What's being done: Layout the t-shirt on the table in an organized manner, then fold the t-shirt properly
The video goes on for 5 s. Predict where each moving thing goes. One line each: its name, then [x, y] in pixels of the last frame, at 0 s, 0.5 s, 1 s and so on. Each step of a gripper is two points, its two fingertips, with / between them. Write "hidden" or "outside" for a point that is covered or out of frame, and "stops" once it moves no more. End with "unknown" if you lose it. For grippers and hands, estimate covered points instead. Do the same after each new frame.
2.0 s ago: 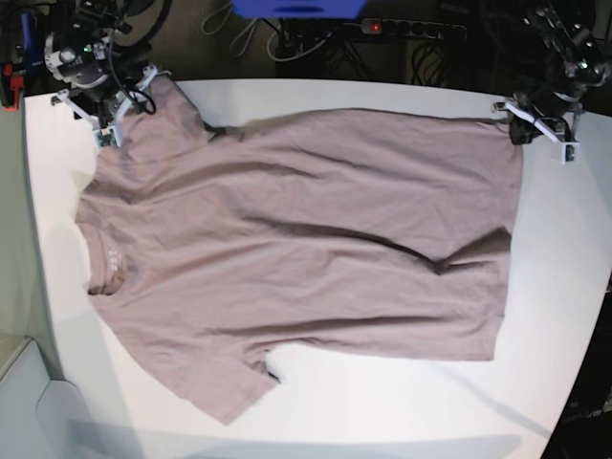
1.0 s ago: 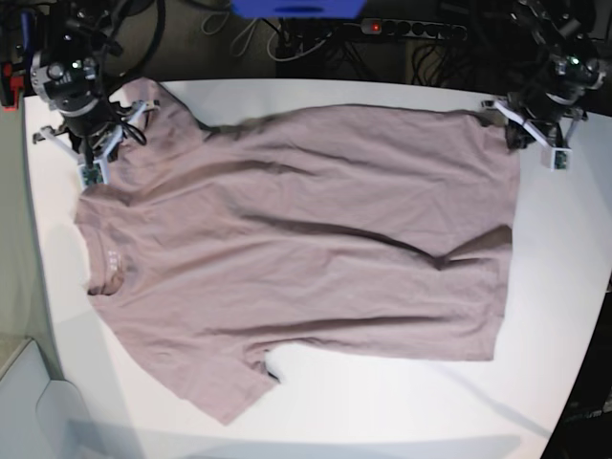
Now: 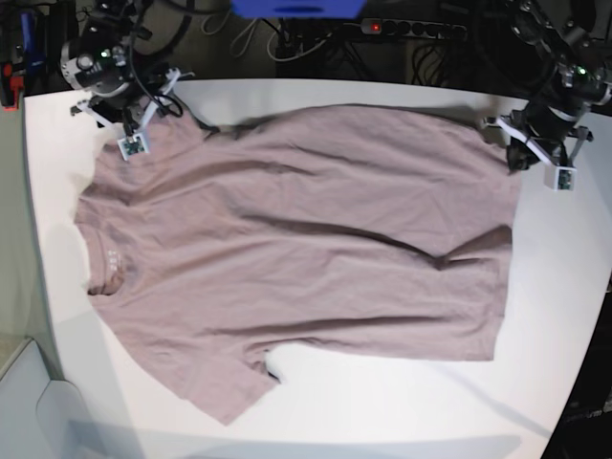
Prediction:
mauve t-shirt: [285, 241] [285, 242] [285, 274] [284, 305] [281, 337] [279, 368] [258, 385] [235, 371] [259, 347] [263, 337] [263, 326]
robot's left gripper: [513, 166]/[512, 166] [513, 166]/[512, 166] [520, 201]/[519, 201] [540, 288]/[538, 288] [526, 392]/[524, 392] outside outside outside [492, 453]/[490, 452] [479, 427]/[477, 427] [448, 432]/[447, 432]
robot's right gripper: [165, 113]/[139, 120] [169, 125]/[166, 126] [125, 180]/[122, 181] [80, 289]/[76, 289] [34, 387]/[30, 387] [25, 447]/[21, 447] outside outside outside [59, 439]/[56, 439] [97, 452]/[94, 452]

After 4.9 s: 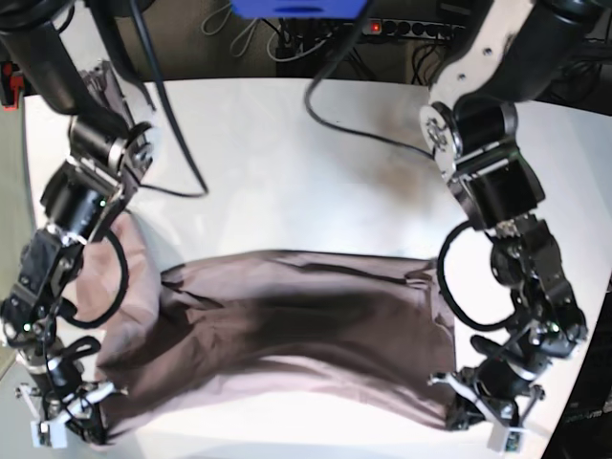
mauve t-shirt: [263, 327] [264, 322] [265, 317] [265, 315] [265, 315] [272, 307] [284, 298] [290, 295] [290, 295] [291, 294] [300, 288]
robot's left gripper: [450, 423]/[448, 423] [470, 448]/[465, 449] [487, 412]/[454, 420] [472, 268]/[438, 267] [441, 279]/[410, 279] [423, 261]/[420, 261] [478, 276]/[475, 275] [479, 277]/[476, 276] [479, 278]/[477, 277] [481, 282]/[478, 280] [529, 321]/[526, 321]
robot's right gripper: [97, 439]/[94, 439] [130, 444]/[122, 444] [128, 417]/[90, 421] [129, 336]/[89, 340] [129, 286]/[89, 294] [93, 245]/[55, 246] [118, 205]/[78, 207] [177, 188]/[135, 201] [192, 175]/[152, 186] [156, 193]/[154, 194] [93, 313]/[90, 314]

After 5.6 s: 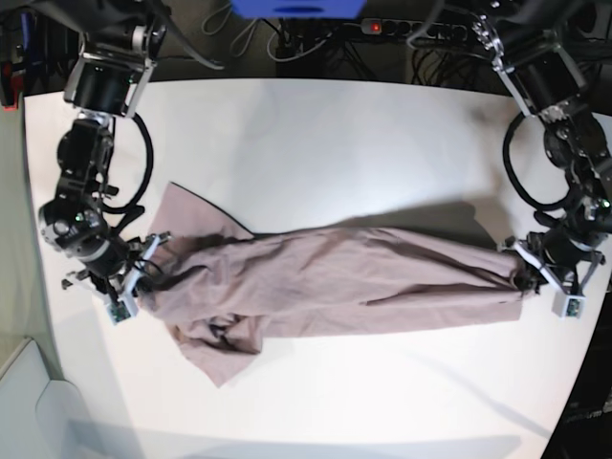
mauve t-shirt: [311, 282] [307, 282] [307, 281] [305, 271] [294, 245] [296, 220] [300, 210] [300, 210] [299, 209] [297, 210] [294, 212]
robot's left gripper: [524, 285]/[521, 284] [521, 275]/[518, 275] [519, 265]/[516, 264] [525, 253]/[523, 252] [507, 181]/[505, 180] [490, 122]/[488, 122] [483, 103]/[455, 93] [552, 185]/[523, 186] [454, 231]/[448, 231] [456, 268]/[456, 268] [472, 325]/[472, 325]
robot's right gripper: [149, 289]/[141, 292] [179, 199]/[144, 215] [198, 200]/[165, 213] [147, 190]/[145, 191] [65, 197]/[63, 197] [58, 170]/[56, 170] [57, 164]/[55, 164] [58, 163]/[55, 164] [50, 166]/[48, 167] [46, 170]/[44, 171] [54, 152]/[52, 152]

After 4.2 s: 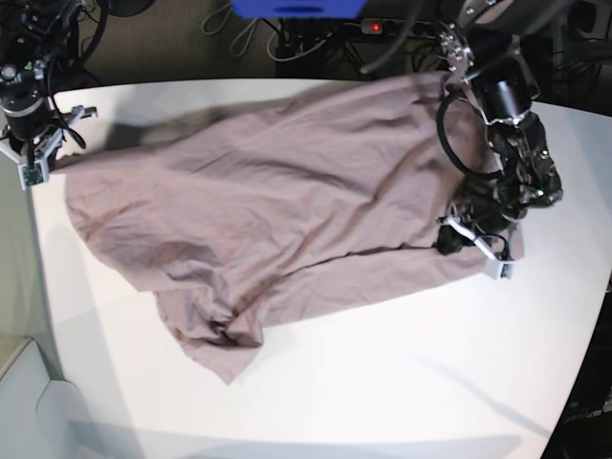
mauve t-shirt: [298, 208] [296, 211] [293, 213] [291, 214] [292, 214] [304, 206] [330, 194] [352, 188] [352, 188] [354, 188] [338, 183]
robot's left gripper: [442, 244]/[442, 244] [471, 290]/[471, 290] [464, 290]/[464, 290] [463, 243]/[463, 243] [388, 198]/[388, 198] [473, 176]/[473, 176] [519, 160]/[519, 160] [528, 181]/[528, 181] [520, 170]/[520, 170] [530, 174]/[530, 174] [534, 170]/[534, 170]
robot's right gripper: [50, 167]/[48, 168] [46, 167]/[44, 167] [56, 143]/[54, 144] [60, 133]/[33, 138] outside [55, 223]/[26, 224] [176, 276]/[145, 289] [242, 274]/[220, 283] [234, 300]/[233, 301] [240, 281]/[240, 281] [187, 266]/[186, 266]

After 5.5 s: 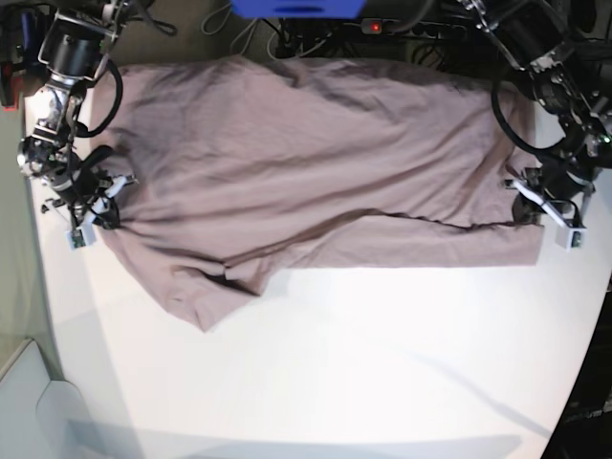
mauve t-shirt: [307, 172] [307, 164] [307, 157] [307, 153] [307, 153] [307, 153] [307, 154] [303, 162] [295, 171] stops
robot's left gripper: [515, 216]/[515, 216] [448, 205]/[448, 205] [504, 191]/[504, 191] [504, 200]/[503, 200] [516, 196]/[494, 190] [504, 170]/[501, 169] [494, 163]/[494, 163] [492, 167]/[492, 167] stops
robot's right gripper: [117, 221]/[116, 221] [63, 207]/[62, 208] [117, 221]/[116, 222] [184, 216]/[157, 232] [203, 229]/[176, 245] [210, 228]/[189, 240] [198, 251]/[196, 252] [182, 324]/[180, 325] [176, 322]/[175, 322] [181, 303]/[180, 304] [155, 289]/[128, 301]

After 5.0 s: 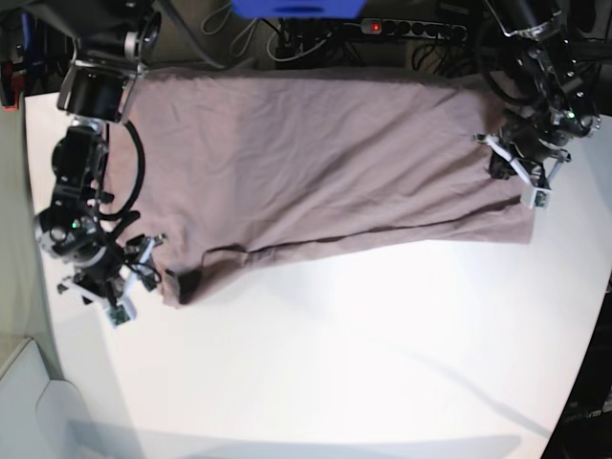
robot's left gripper: [490, 169]/[490, 169] [501, 163]/[500, 163] [504, 187]/[503, 187] [510, 229]/[509, 229] [515, 296]/[514, 296] [491, 231]/[490, 231] [468, 200]/[467, 200] stops
robot's right gripper: [155, 289]/[128, 301] [183, 221]/[182, 221] [183, 223]/[181, 224] [180, 222]/[179, 223] [173, 219]/[172, 219] [163, 217]/[162, 218] [182, 238]/[162, 248] [218, 245]/[197, 257] [219, 243]/[198, 254] [208, 251]/[205, 253] [197, 280]/[194, 282]

